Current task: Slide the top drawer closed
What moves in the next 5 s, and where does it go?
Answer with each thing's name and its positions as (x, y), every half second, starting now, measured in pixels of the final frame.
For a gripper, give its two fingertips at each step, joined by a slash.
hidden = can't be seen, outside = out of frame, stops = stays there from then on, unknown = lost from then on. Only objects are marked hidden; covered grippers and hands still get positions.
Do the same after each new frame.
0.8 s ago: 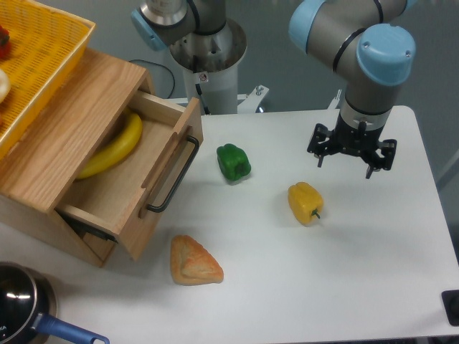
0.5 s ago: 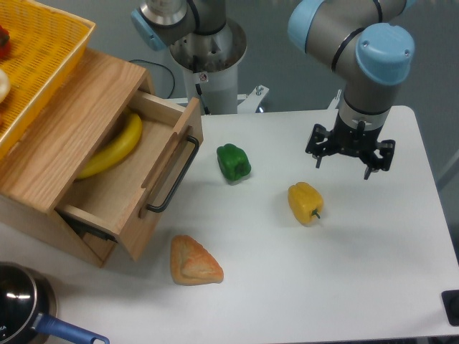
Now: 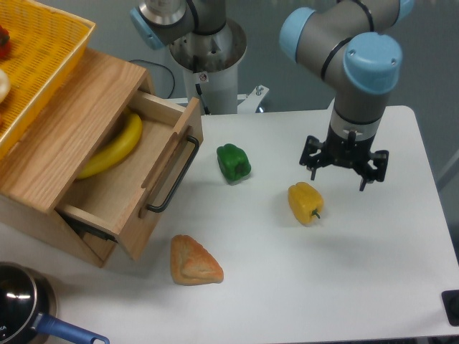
wooden top drawer with black handle: (131, 171) (131, 171) (131, 171) (131, 171) (131, 171) (131, 171) (129, 170) (125, 168) (121, 167) (114, 164) (105, 160)
yellow banana: (113, 147) (113, 147) (113, 147) (113, 147) (113, 147) (113, 147) (112, 146) (108, 144) (105, 143) (98, 139) hidden
gripper: (358, 185)/(314, 175) (348, 192)/(303, 187) (304, 187)/(273, 183) (271, 190)/(260, 189) (241, 194)/(230, 192) (215, 184)/(205, 182) (200, 167)/(190, 165) (195, 165)/(185, 162) (192, 166)/(182, 163) (181, 167)/(171, 164) (168, 167)/(158, 164)

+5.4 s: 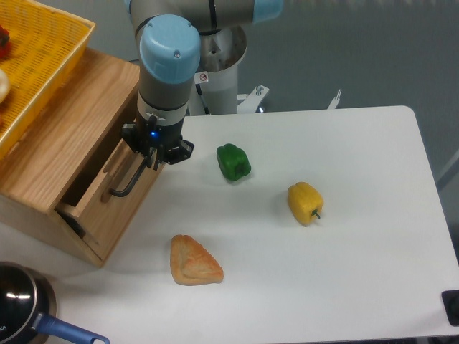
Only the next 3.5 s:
wooden top drawer with black handle: (98, 157) (87, 153) (80, 150) (75, 149) stops
gripper: (157, 166)/(147, 163) (146, 166)/(136, 162) (131, 165)/(121, 161) (126, 164)/(116, 160) (136, 167)/(117, 159) (211, 171)/(167, 157) (311, 161)/(265, 155) (387, 147)/(344, 137)

